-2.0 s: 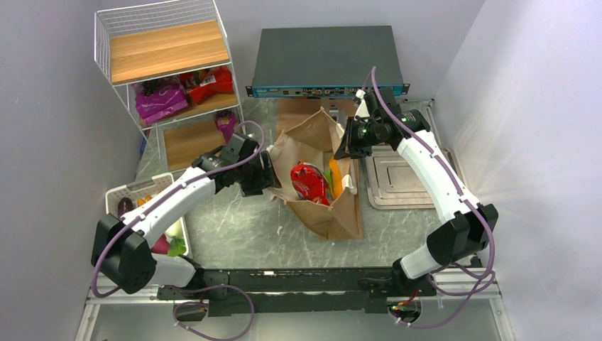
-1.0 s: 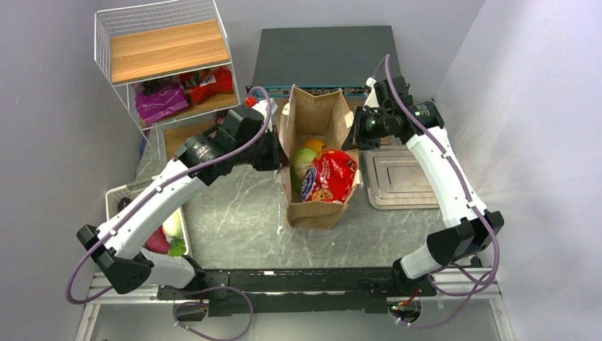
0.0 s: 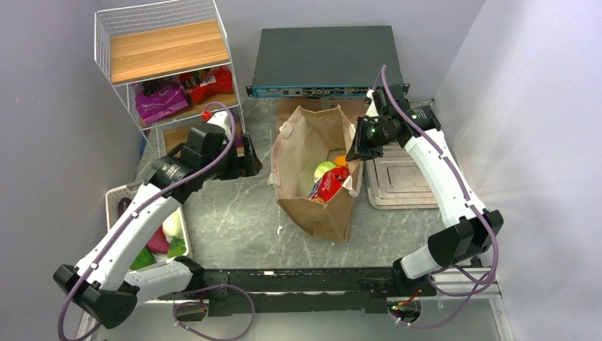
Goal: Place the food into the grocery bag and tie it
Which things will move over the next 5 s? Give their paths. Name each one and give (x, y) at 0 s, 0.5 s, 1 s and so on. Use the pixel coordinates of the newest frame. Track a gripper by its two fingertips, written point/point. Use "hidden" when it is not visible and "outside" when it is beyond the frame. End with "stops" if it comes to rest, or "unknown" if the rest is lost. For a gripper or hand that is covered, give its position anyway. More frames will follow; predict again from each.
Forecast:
purple snack packet: (228, 129) (228, 129) (228, 129) (229, 129) (231, 128) (233, 130) (230, 139) (226, 160) (227, 173) stops
robot's left gripper: (234, 169)/(261, 166) (209, 159)/(236, 157) (214, 149)/(238, 149) (216, 136)/(237, 137) (220, 135)/(236, 136) (229, 131)/(229, 131) (223, 134)/(223, 134) (209, 158)/(231, 157) (206, 163)/(231, 156) (213, 176)/(239, 170) (227, 182)/(234, 181)

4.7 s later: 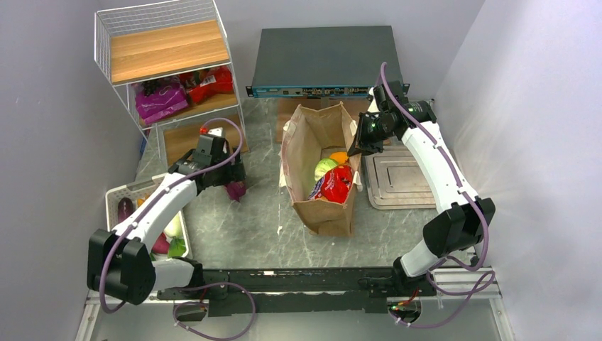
purple snack packet: (228, 173) (234, 171) (238, 162) (248, 146) (265, 134) (295, 139) (296, 157) (296, 170) stops
robot's left gripper: (217, 181)/(242, 176) (232, 182)/(232, 182) (234, 172)/(234, 172) (239, 153)/(239, 153) (262, 146)/(262, 146) (291, 149)/(291, 149) (286, 128)/(308, 139) (253, 149)/(280, 153) (243, 164)/(265, 161) (251, 167)/(268, 161) (258, 168)/(272, 162)

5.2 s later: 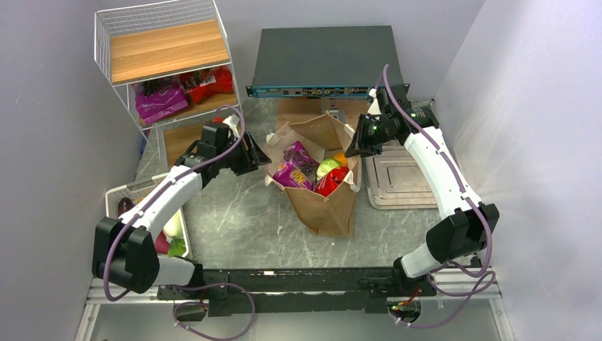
brown grocery bag: (315, 172) (316, 172) (323, 161) (340, 179) (332, 179) (317, 179) (313, 182) (303, 180) (297, 182) stops
purple snack packet: (296, 170) (297, 168) (306, 148) (328, 171) (318, 170) (300, 169) (292, 171) (280, 176) (273, 180) stops
red snack packet: (331, 184) (332, 183) (340, 180) (356, 189) (345, 192) (328, 196) (327, 195) (320, 193) stops
green cabbage: (328, 170) (328, 170) (320, 157) hidden hidden (316, 179) (309, 180) (303, 179) stops
orange food item: (340, 162) (339, 161) (322, 146) hidden hidden (320, 176) (309, 173) (305, 171) stops
robot's left gripper: (259, 167)/(270, 161) (272, 165)/(272, 165) (297, 140)/(297, 140) (329, 172)/(329, 172) (312, 165)/(312, 165) (287, 168)/(287, 168) (283, 169)/(285, 169) (267, 163)/(283, 162) (252, 160)/(269, 158) (242, 164)/(259, 162) (236, 167)/(253, 165)
robot's right gripper: (346, 155)/(347, 155) (347, 155)/(347, 155) (347, 151)/(348, 151) (341, 159)/(341, 159) (348, 158)/(348, 158) (332, 161)/(335, 162) (322, 154)/(339, 158) (351, 136)/(371, 143) (342, 165)/(353, 175) (334, 183)/(341, 194) (330, 190)/(331, 192)

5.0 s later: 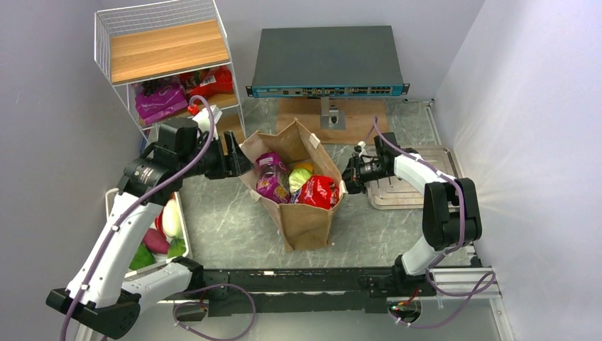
robot's left gripper: (236, 167)/(253, 165) (223, 181)/(241, 178) (218, 213)/(234, 206) (239, 217)/(246, 205) (246, 203)/(250, 191) (261, 202)/(263, 195) (250, 182)/(251, 180) (226, 167)/(227, 167) (242, 148)/(242, 148) (249, 155)/(249, 155) (268, 148)/(268, 148)
robot's right gripper: (330, 190)/(331, 192) (341, 163)/(342, 163) (354, 136)/(355, 136) (358, 133)/(359, 134) (357, 133)/(358, 134) (357, 133)/(358, 133) (355, 130)/(356, 131) (353, 127)/(353, 127) (349, 125)/(350, 125) (345, 126)/(346, 127) (313, 136)/(314, 136)

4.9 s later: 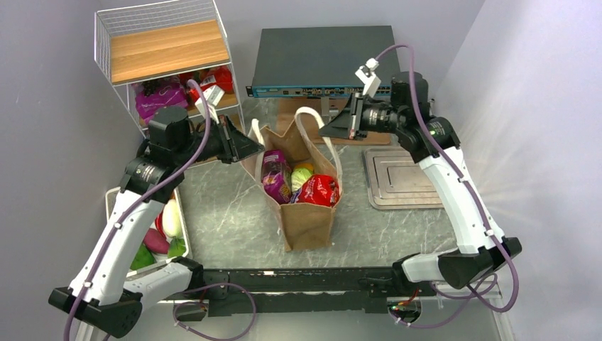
brown grocery bag: (297, 182) (303, 184) (303, 186) (304, 190) (303, 198) (299, 195) (297, 192) stops
purple snack packet: (276, 178) (282, 176) (282, 179) (284, 178) (282, 179) (286, 183) (288, 183) (288, 179) stops
red snack packet: (317, 191) (320, 193) (319, 194) (317, 194) (317, 196) (309, 202) (303, 203) stops
robot's left gripper: (264, 147)/(264, 147) (282, 148)/(282, 148) (291, 152)/(291, 152) (302, 145)/(302, 145) (312, 151)/(312, 151) (312, 159)/(313, 159) (305, 161)/(311, 163) (271, 159)/(286, 163) (266, 143)/(283, 146) (285, 129)/(287, 129) (280, 130)/(292, 132)
robot's right gripper: (319, 131)/(320, 131) (299, 154)/(300, 154) (289, 154)/(289, 153) (280, 152)/(280, 151) (286, 139)/(286, 139) (293, 135)/(293, 135) stops

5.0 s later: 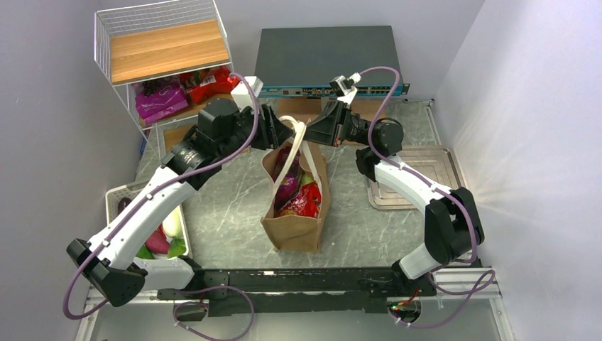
purple snack packet: (287, 178) (290, 178) (282, 178) (277, 179) (273, 180) stops
green cabbage: (306, 181) (307, 181) (303, 179) (298, 179) stops
robot's left gripper: (280, 129)/(292, 131) (291, 127)/(293, 127) (286, 125)/(286, 125) stops
robot's right gripper: (295, 133)/(294, 133) (296, 135)/(295, 134) (294, 137)/(293, 137) (294, 139)/(292, 138) (295, 140)/(293, 140) (296, 142)/(294, 141) (296, 142)/(295, 141) (305, 136)/(305, 135) (288, 164)/(288, 162) (285, 167)/(282, 165) (284, 169)/(279, 165)

